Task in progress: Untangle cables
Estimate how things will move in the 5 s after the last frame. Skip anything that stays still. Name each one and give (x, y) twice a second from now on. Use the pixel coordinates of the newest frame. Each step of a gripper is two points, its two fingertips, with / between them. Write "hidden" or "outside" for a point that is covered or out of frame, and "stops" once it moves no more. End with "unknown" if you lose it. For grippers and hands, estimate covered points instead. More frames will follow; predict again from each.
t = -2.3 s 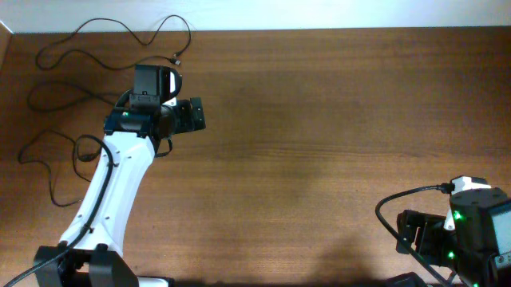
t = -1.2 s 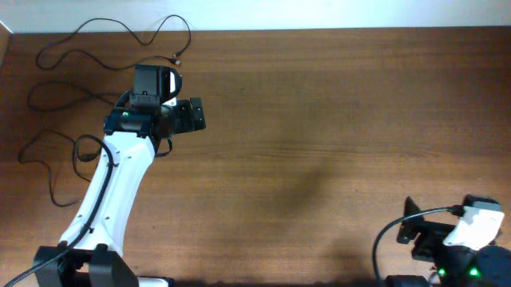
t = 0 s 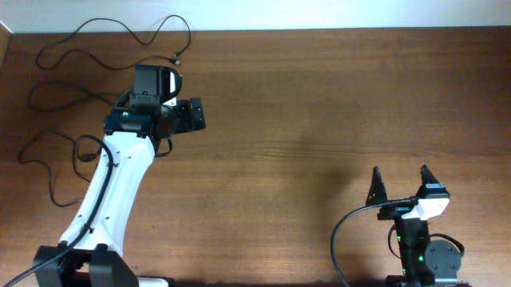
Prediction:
robot's left gripper: (159, 119)/(199, 113) (159, 119)/(199, 113) (159, 119)/(199, 113) (159, 119)/(199, 113) (159, 119)/(199, 113) (159, 119)/(199, 113) (150, 153)/(192, 146) (132, 184)/(179, 184) (122, 205)/(170, 203) (135, 183)/(181, 185) (138, 176)/(184, 180)

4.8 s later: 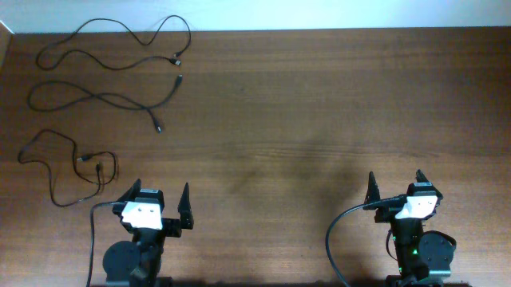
robot's left gripper: (140, 181)/(184, 184) (145, 165)/(191, 173) (147, 165)/(192, 172) (141, 175)/(184, 175) stops

